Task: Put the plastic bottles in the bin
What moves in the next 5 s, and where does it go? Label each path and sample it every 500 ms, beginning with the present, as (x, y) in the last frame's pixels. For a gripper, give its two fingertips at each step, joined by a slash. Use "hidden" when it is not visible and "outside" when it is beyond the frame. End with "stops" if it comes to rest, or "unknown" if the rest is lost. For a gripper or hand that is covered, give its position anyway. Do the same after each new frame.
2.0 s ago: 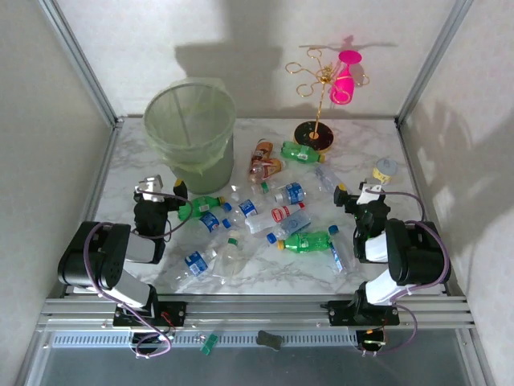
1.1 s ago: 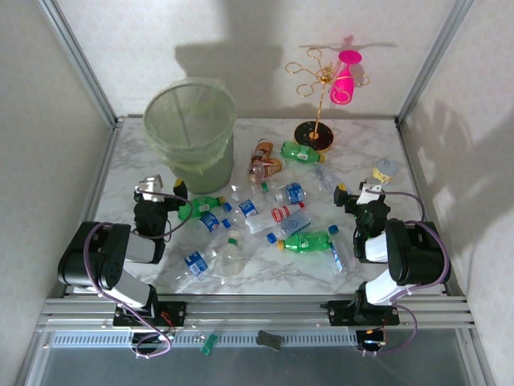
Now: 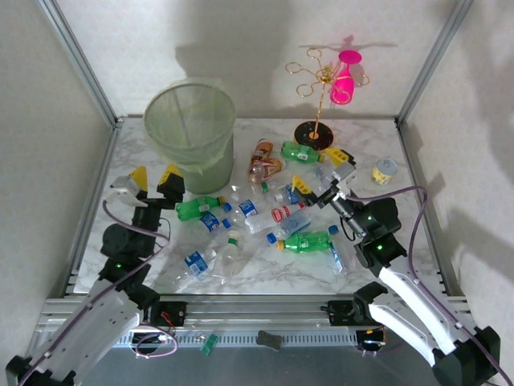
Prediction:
green bottle with yellow cap: (306, 242) (306, 242) (306, 242) (306, 242) (306, 242) (307, 243) (306, 241) (303, 224) (287, 207) (278, 202) (277, 201)
robot's left gripper: (143, 166)/(170, 164) (177, 197)/(202, 196) (195, 201)/(223, 197) (199, 195)/(227, 192) (198, 194)/(227, 193) (198, 193)/(225, 191) (195, 193)/(222, 191) (201, 188)/(227, 186) (238, 201)/(259, 208) (257, 213)/(271, 222) (261, 217)/(270, 224)
robot's right gripper: (295, 175)/(324, 152) (287, 174)/(311, 166) (293, 213)/(322, 213) (312, 236)/(321, 245) (303, 231)/(317, 254) (304, 233)/(316, 253) (303, 234)/(312, 249) (304, 214)/(313, 225) (283, 200)/(293, 205) (271, 199)/(278, 201) (272, 199)/(279, 200)

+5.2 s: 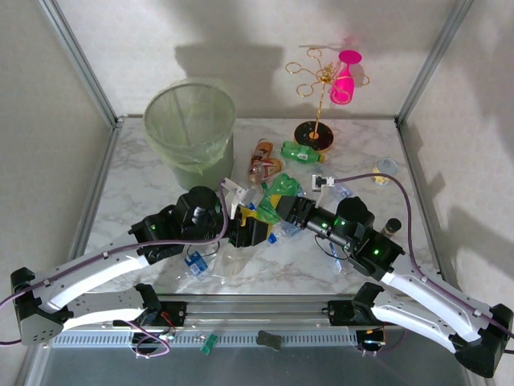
green bottle with yellow cap: (277, 200) (269, 184) (260, 167) (229, 136) (189, 102) (190, 103) (197, 110) hidden hidden hidden hidden
robot's left gripper: (261, 217)/(272, 226) (266, 223)/(272, 227) (263, 214)/(270, 218) (234, 162)/(243, 162) (187, 121)/(195, 117) (201, 123)/(208, 118) (205, 139)/(216, 130) (202, 138)/(216, 125) (197, 133)/(211, 123) (203, 185)/(220, 184) (213, 234)/(233, 234)
robot's right gripper: (273, 198)/(279, 199) (276, 197)/(284, 198) (282, 186)/(299, 191) (297, 189)/(317, 196) (299, 192)/(320, 199) (301, 191)/(322, 198) (301, 191)/(323, 198) (302, 190)/(324, 198) (296, 195)/(319, 202) (291, 206)/(316, 211) (300, 204)/(327, 212)

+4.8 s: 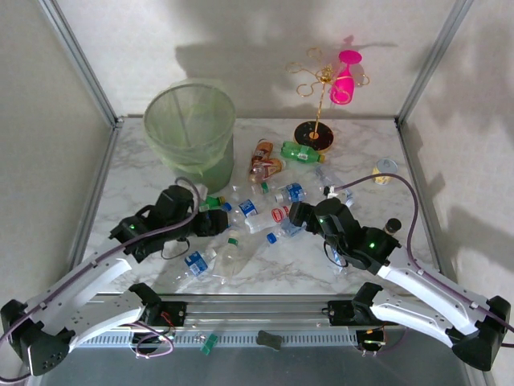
clear bottle with green neck band: (230, 257) (230, 257) (230, 257) (229, 257) (228, 256) (236, 238) (233, 184) (222, 129) (212, 119) (202, 120) hidden
robot's left gripper: (206, 219)/(226, 218) (214, 252)/(234, 255) (217, 256)/(239, 261) (219, 254)/(239, 259) (220, 252)/(235, 255) (229, 237)/(244, 241) (228, 183)/(243, 184) (216, 130)/(230, 126) (193, 98)/(207, 89) (189, 117)/(202, 109) (187, 132)/(199, 125)
robot's right gripper: (296, 207)/(322, 213) (310, 202)/(337, 214) (317, 203)/(343, 216) (316, 205)/(342, 217) (317, 206)/(342, 218) (316, 204)/(341, 215) (309, 204)/(335, 212) (303, 198)/(329, 205) (299, 198)/(326, 205) stops

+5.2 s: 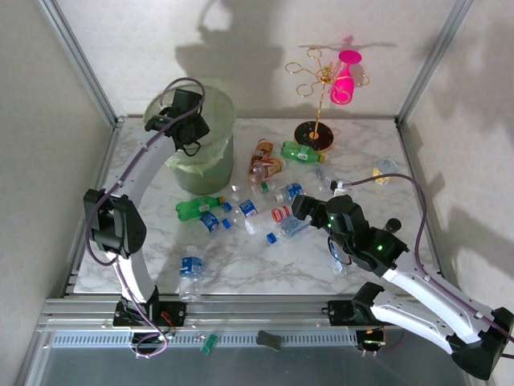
clear bottle with blue cap and blue-white label: (341, 251) (341, 251) (341, 251) (341, 251) (341, 251) (341, 251) (338, 251) (333, 249) (328, 228) (318, 208) (288, 208)
robot's left gripper: (188, 135)/(200, 127) (184, 139)/(201, 129) (182, 141)/(202, 128) (186, 126)/(211, 114) (205, 149)/(232, 150) (221, 166)/(246, 170) (222, 166)/(247, 170) (223, 167)/(248, 171) (219, 163)/(245, 166) (226, 163)/(249, 163) (240, 168)/(258, 171)
robot's right gripper: (299, 198)/(325, 204) (298, 198)/(325, 204) (299, 197)/(325, 203) (307, 197)/(334, 205) (305, 223)/(335, 230) (325, 234)/(354, 244) (324, 241)/(351, 253) (323, 245)/(339, 254) (329, 236)/(339, 243) (308, 197)/(318, 198) (273, 200)/(283, 195)

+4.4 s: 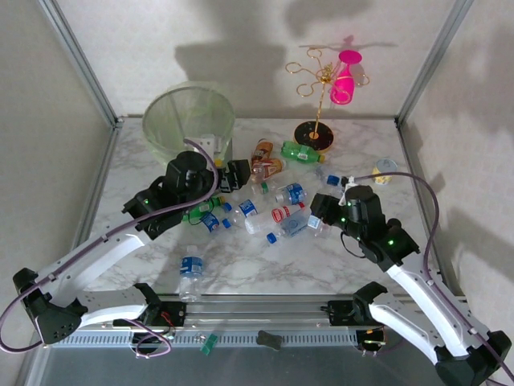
clear bottle with blue cap and blue-white label: (324, 207) (294, 208) (274, 209) (268, 212) (250, 188) (231, 165) (212, 141) (193, 109) (190, 120) (194, 129) hidden
robot's left gripper: (222, 161)/(246, 161) (236, 167)/(256, 170) (252, 173)/(267, 177) (265, 185)/(273, 188) (266, 184)/(271, 186) (248, 160)/(253, 161) (195, 115)/(200, 112) (165, 98)/(167, 91) (164, 115)/(167, 108) (171, 126)/(174, 117) (168, 132)/(179, 107)
robot's right gripper: (314, 200)/(324, 203) (278, 198)/(288, 194) (257, 213)/(265, 207) (253, 212)/(262, 206) (251, 213)/(264, 204) (259, 212)/(283, 199) (267, 210)/(292, 198) (272, 205)/(299, 194) stops

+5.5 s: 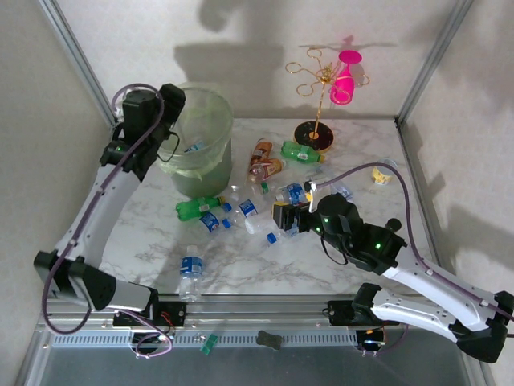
clear bottle with white cap and blue label: (191, 273) (191, 273) (191, 273) (191, 273) (191, 273) (191, 273) (196, 273) (200, 270) (206, 252) (213, 229) (206, 162)
robot's left gripper: (166, 115)/(176, 92) (155, 157)/(169, 139) (167, 209)/(186, 192) (180, 245)/(206, 234) (185, 250)/(215, 248) (175, 268)/(203, 262) (186, 270)/(206, 266) (193, 264)/(210, 260) (206, 242)/(222, 240) (212, 219)/(228, 219) (203, 153)/(220, 150)
robot's right gripper: (277, 204)/(306, 196) (276, 209)/(305, 204) (274, 208)/(303, 203) (275, 209)/(304, 204) (279, 209)/(308, 206) (279, 212)/(308, 209) (280, 212)/(308, 209) (280, 213)/(309, 211) (278, 214)/(307, 211) (268, 215)/(294, 210) (270, 213)/(297, 208)

